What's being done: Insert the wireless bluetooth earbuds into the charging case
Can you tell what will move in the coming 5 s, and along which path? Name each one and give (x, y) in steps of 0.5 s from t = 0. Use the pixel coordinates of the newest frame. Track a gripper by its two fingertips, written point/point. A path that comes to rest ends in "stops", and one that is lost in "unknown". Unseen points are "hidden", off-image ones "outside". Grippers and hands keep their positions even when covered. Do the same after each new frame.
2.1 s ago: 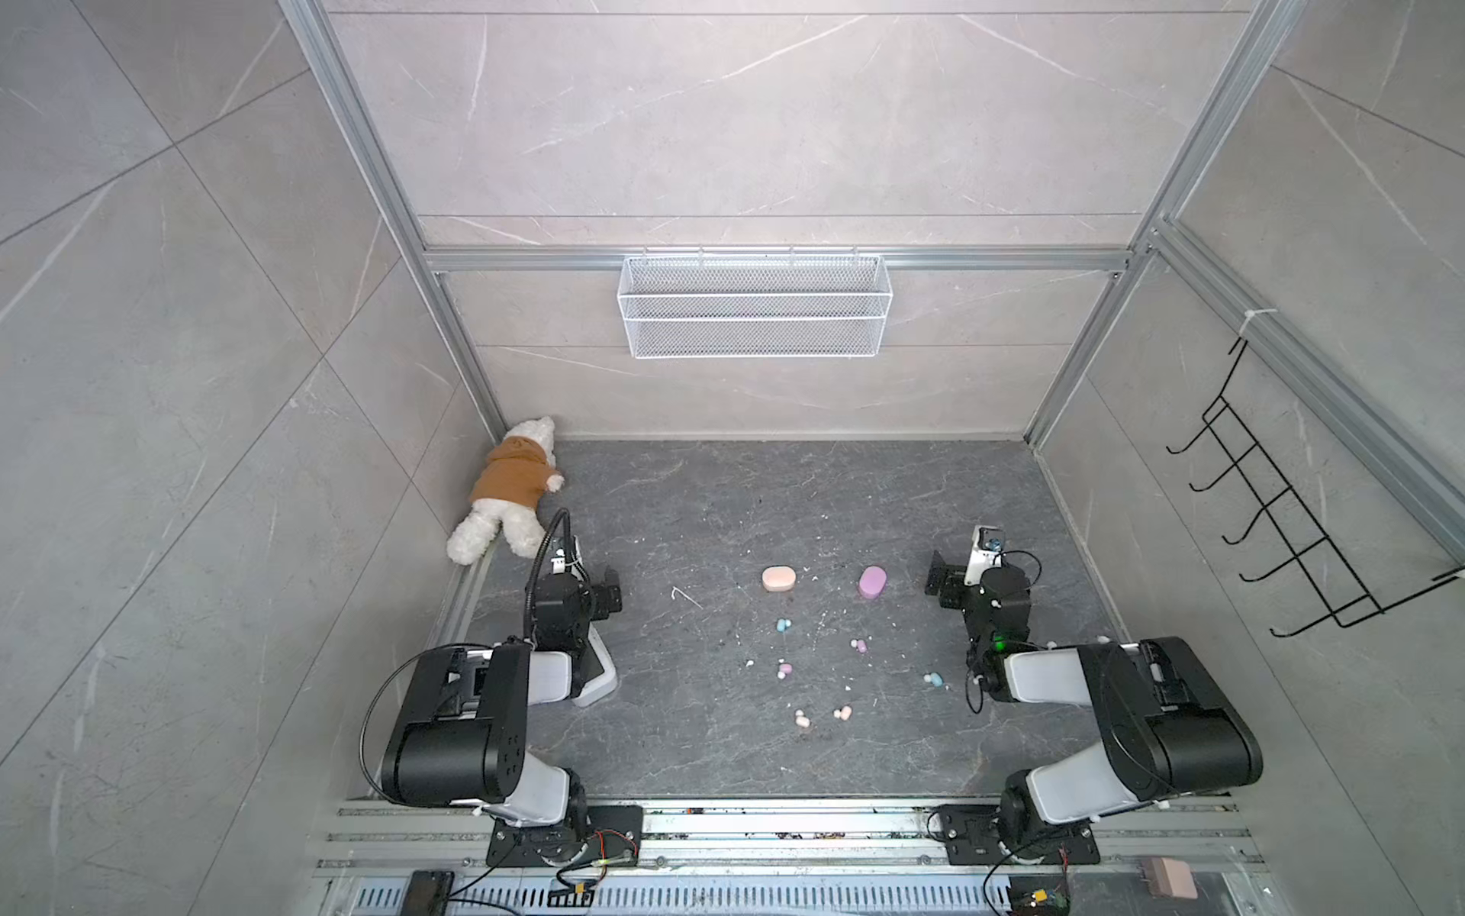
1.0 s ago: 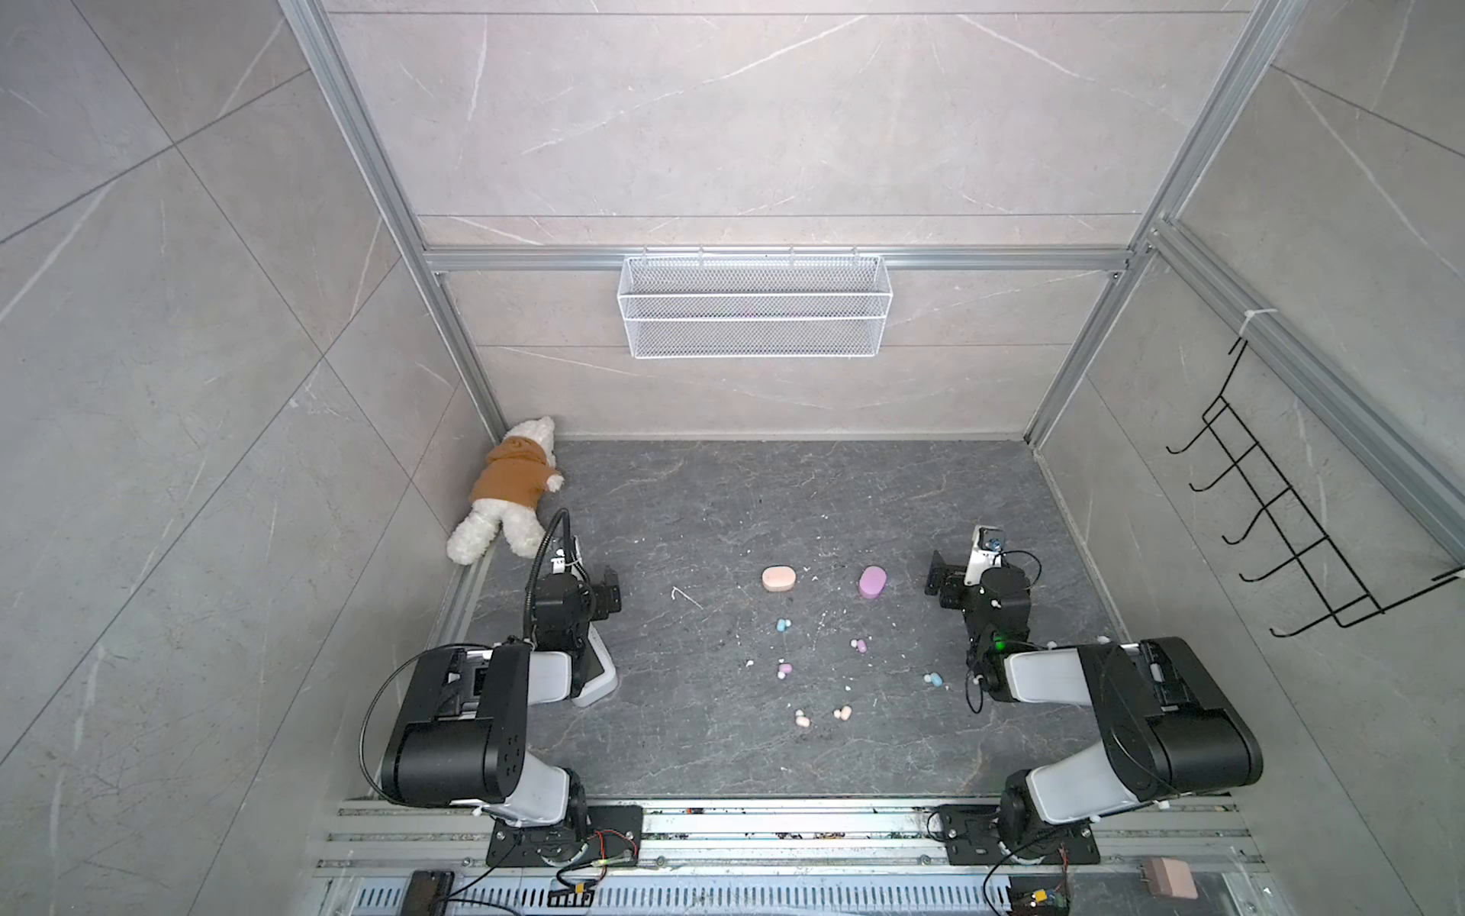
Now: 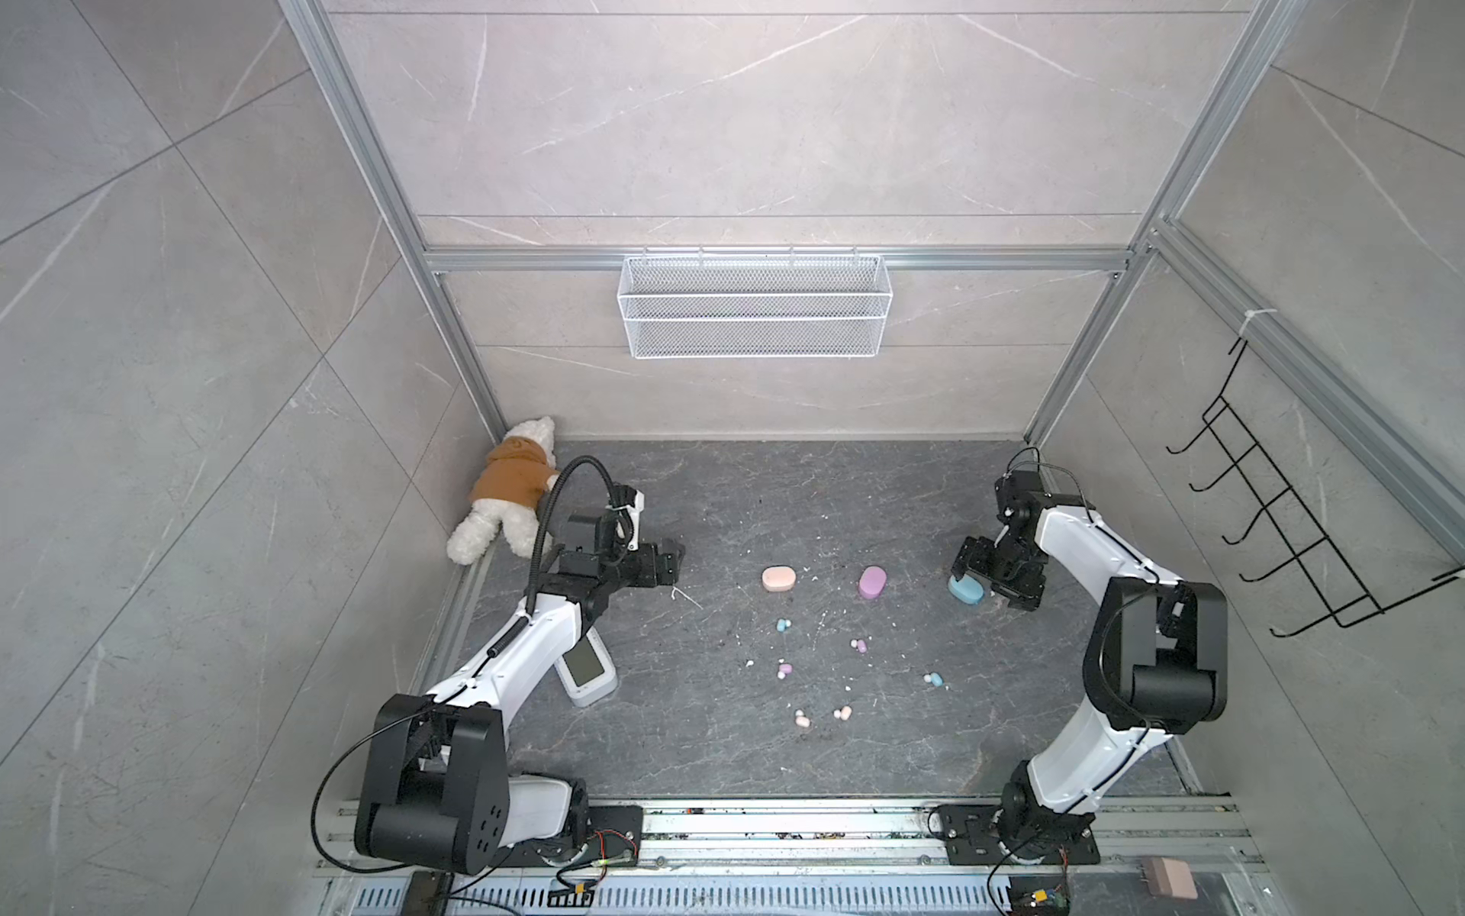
robot's left gripper: (633, 547)/(682, 548) (678, 565)/(720, 564) (691, 573)/(730, 572) (689, 572)/(730, 572) (689, 572)/(731, 573) (693, 572)/(736, 576) (694, 571)/(736, 576) (693, 571)/(736, 576) (693, 573)/(737, 578) (693, 574)/(737, 580) (708, 575)/(752, 588)
robot's right gripper: (959, 579)/(1008, 603) (952, 574)/(996, 601) (949, 579)/(988, 604) (949, 578)/(982, 600) (950, 578)/(976, 596) (946, 577)/(982, 601) (943, 571)/(980, 596) (940, 573)/(978, 602) stops

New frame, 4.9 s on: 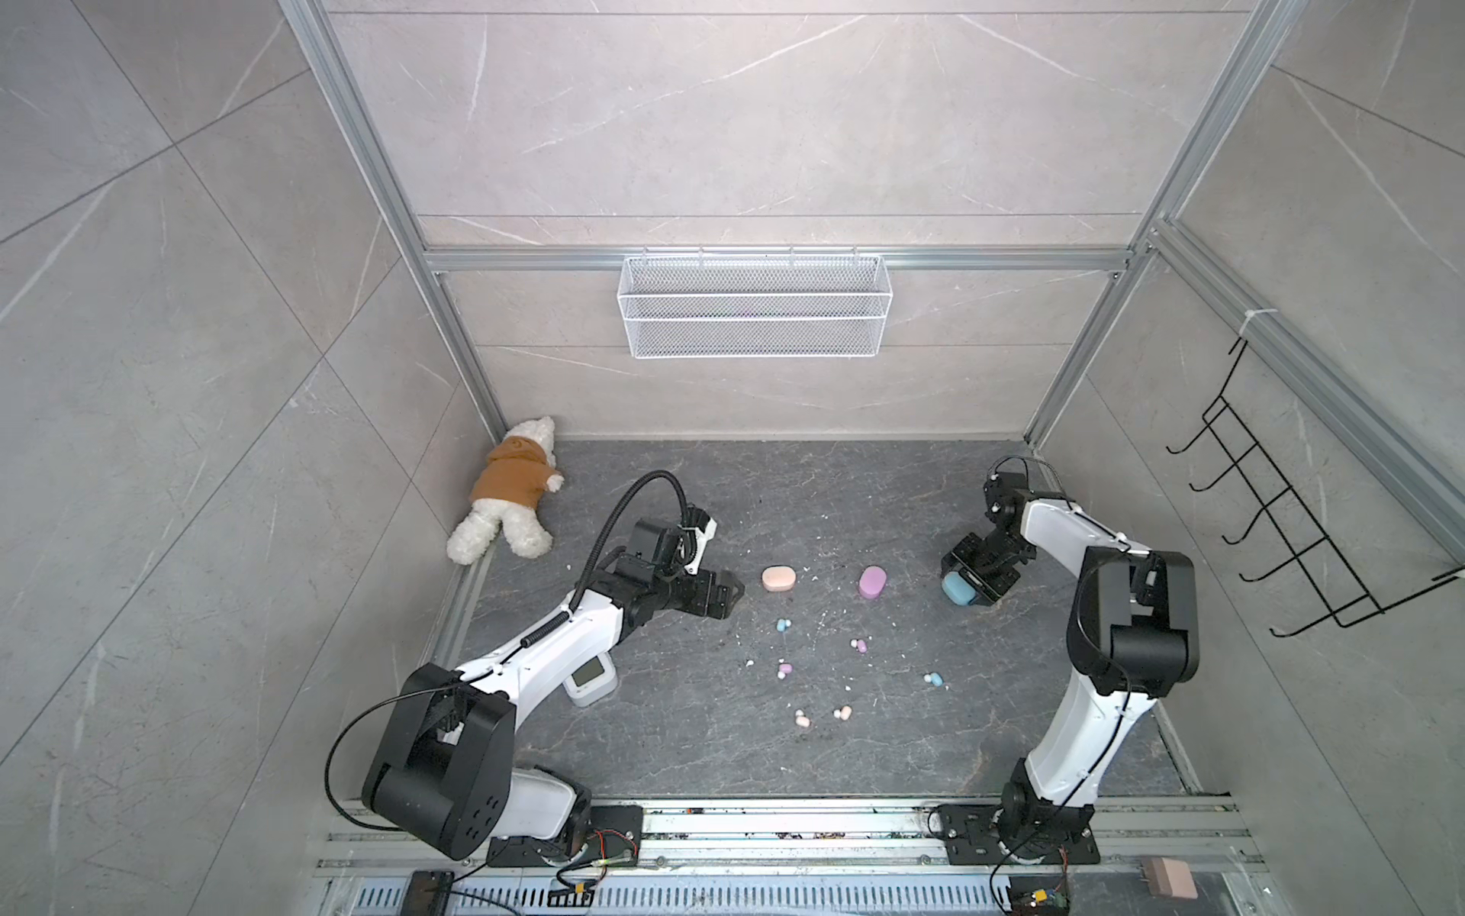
blue charging case: (957, 589) (929, 570) (881, 552) (856, 589) (842, 600) (838, 605) stops
robot's left gripper: (700, 576)/(744, 587) (767, 570)/(802, 597) (821, 555)/(846, 601) (831, 569)/(852, 627) (830, 575)/(848, 633) (835, 581)/(849, 636) (838, 588)/(848, 632) stops
robot's right gripper: (944, 577)/(969, 601) (911, 560)/(941, 578) (865, 549)/(898, 554) (841, 590)/(874, 586) (827, 601)/(857, 598) (820, 608)/(849, 605) stops

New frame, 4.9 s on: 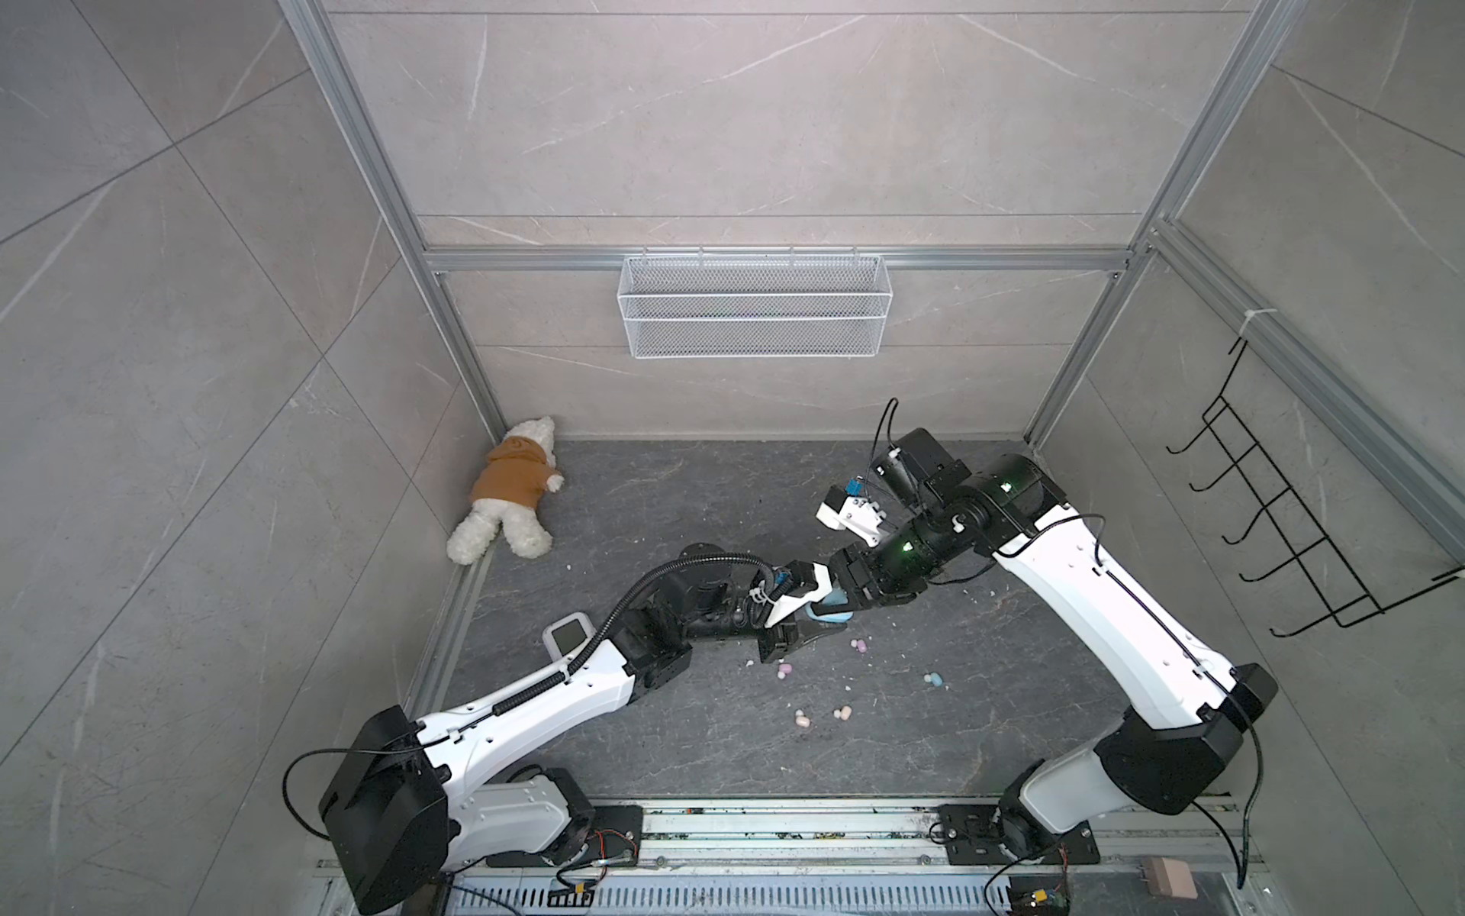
blue charging case: (829, 607) (826, 616) (815, 609) (807, 599) (804, 596) (806, 600) (803, 598) (803, 595) (805, 595) (806, 589) (798, 561)
robot's left gripper: (841, 595)/(847, 624) (838, 601)/(844, 630) (825, 594)/(833, 622) (807, 587)/(815, 613) (817, 590)/(822, 619) (820, 594)/(824, 622) (819, 594)/(823, 622) (817, 594)/(822, 621) (818, 596)/(823, 623) (819, 591)/(825, 617) (805, 554)/(814, 579)
robot's right gripper: (816, 610)/(843, 606) (811, 603)/(850, 597) (816, 589)/(863, 581) (862, 578)/(908, 548) (842, 612)/(868, 550) (825, 619)/(846, 553) (817, 613)/(841, 549) (825, 583)/(859, 522) (827, 568)/(868, 509) (856, 550)/(908, 504) (892, 614)/(949, 631)

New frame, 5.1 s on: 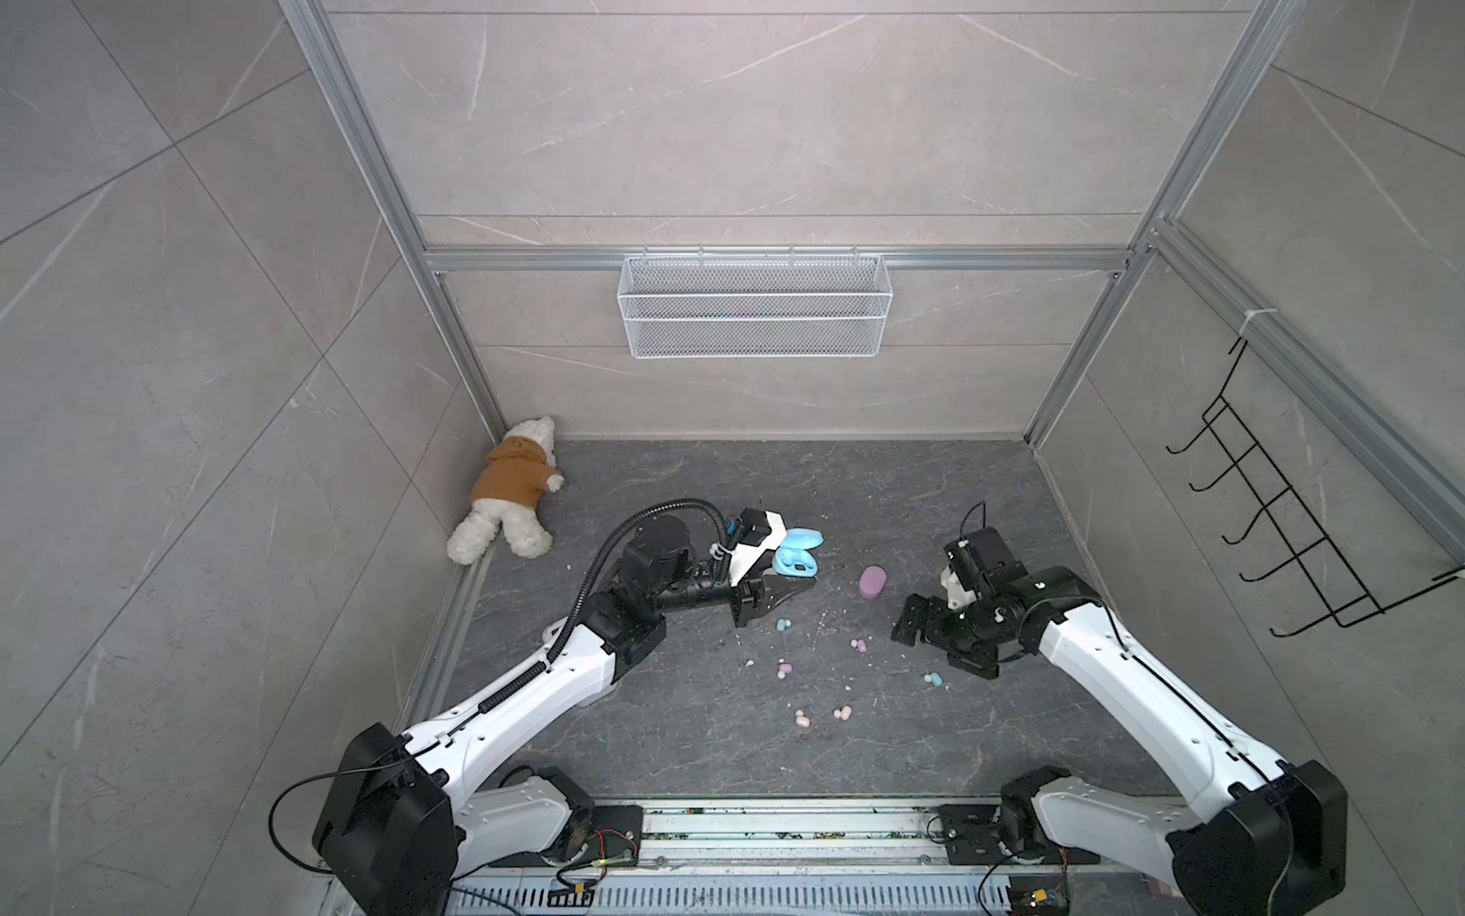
robot's right gripper: (893, 636)/(948, 660) (890, 662)/(938, 700) (894, 653)/(939, 694) (894, 650)/(939, 689) (892, 642)/(937, 679) (884, 630)/(931, 661) (917, 647)/(940, 656) (920, 661)/(939, 668) stops

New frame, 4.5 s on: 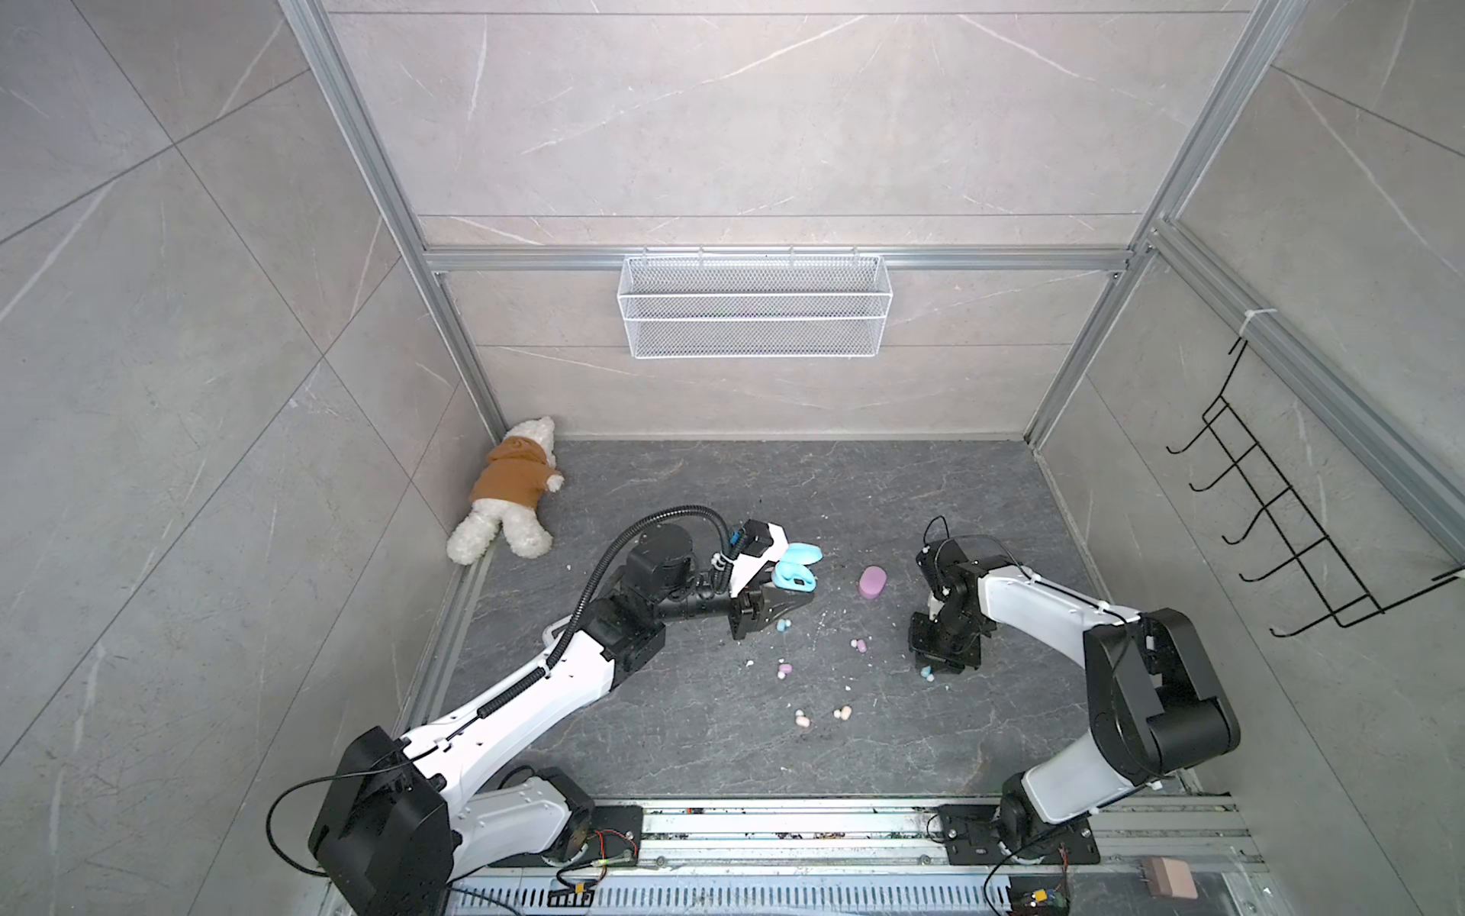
blue charging case: (794, 568) (795, 568) (796, 568) (810, 566) (841, 556) (857, 537) stops
blue earbud: (927, 673) (925, 657) (924, 640) (922, 598) (919, 539) (910, 553) (885, 557) (873, 552) stops
robot's left gripper: (804, 570)/(812, 594) (805, 570)/(813, 594) (805, 571)/(813, 595) (812, 563)/(820, 587) (852, 554)/(859, 580) (871, 535)/(876, 561) (872, 540)/(877, 565) (878, 549)/(881, 574) stops
robot's right gripper: (917, 666)/(932, 670) (920, 670)/(931, 673) (923, 669)/(931, 671) (915, 577)/(923, 579) (915, 524)/(920, 525) (908, 541)/(911, 541) (882, 547)/(885, 547) (873, 546)/(877, 545) (869, 552)/(874, 551) stops

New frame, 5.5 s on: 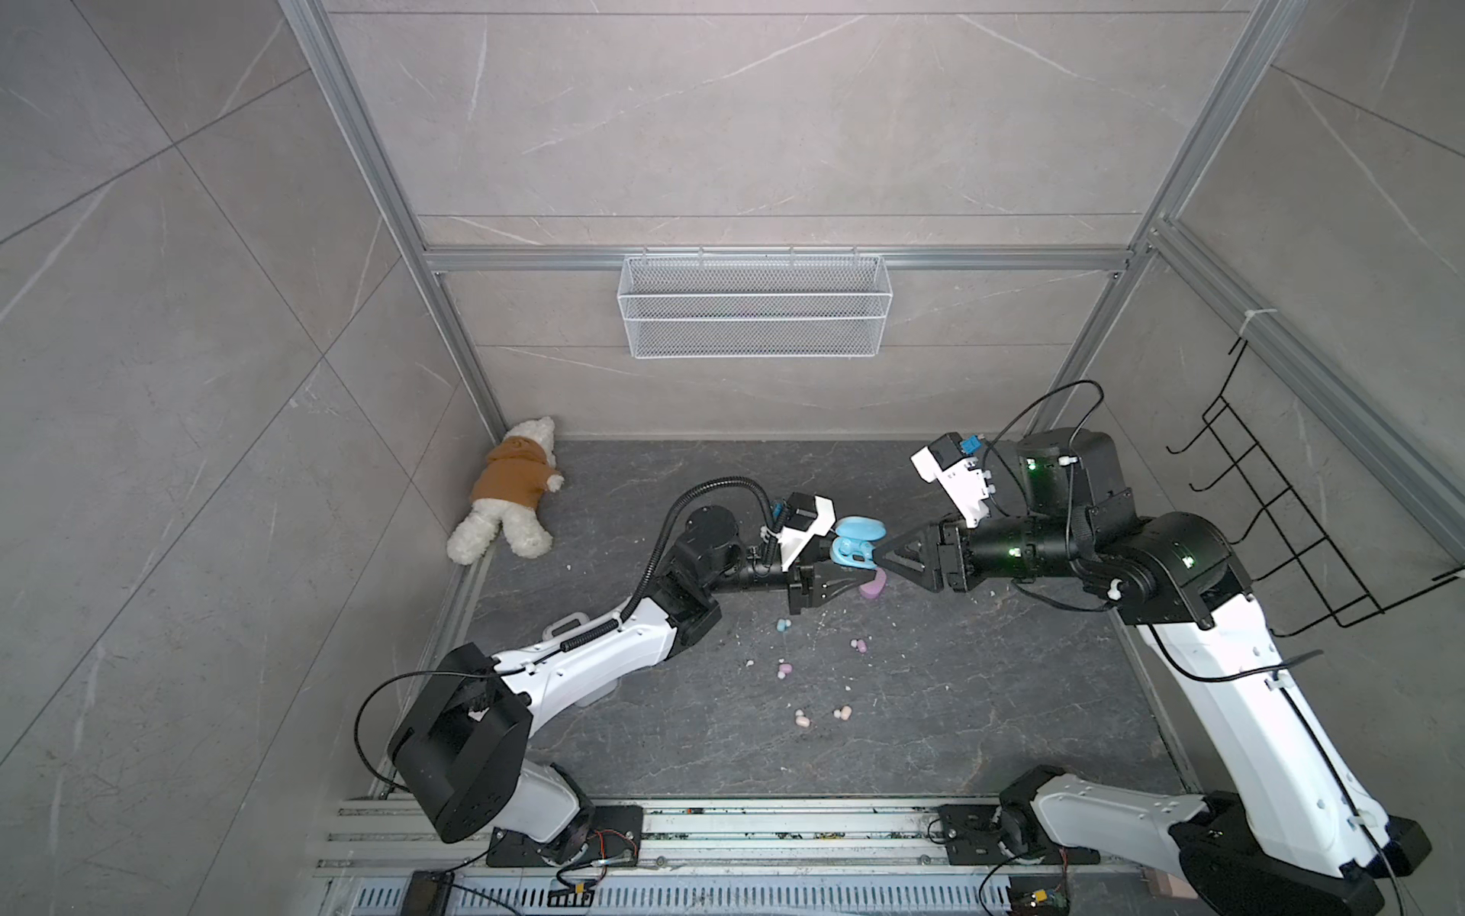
blue charging case: (856, 545) (781, 520) (739, 515) stops
blue earbud: (861, 556) (785, 531) (746, 524) (741, 531) stops
robot's left gripper: (867, 542)/(872, 567) (790, 523)/(801, 544) (748, 517)/(763, 537) (739, 521)/(755, 541) stops
robot's right gripper: (874, 556)/(894, 548) (868, 612)/(894, 608) (805, 637)/(839, 641) (777, 622)/(810, 630) (771, 630)/(800, 638) (755, 620)/(783, 629) (744, 609)/(772, 618) (739, 603)/(767, 611) (732, 600)/(760, 608) (743, 604)/(772, 611) (735, 611)/(766, 618)

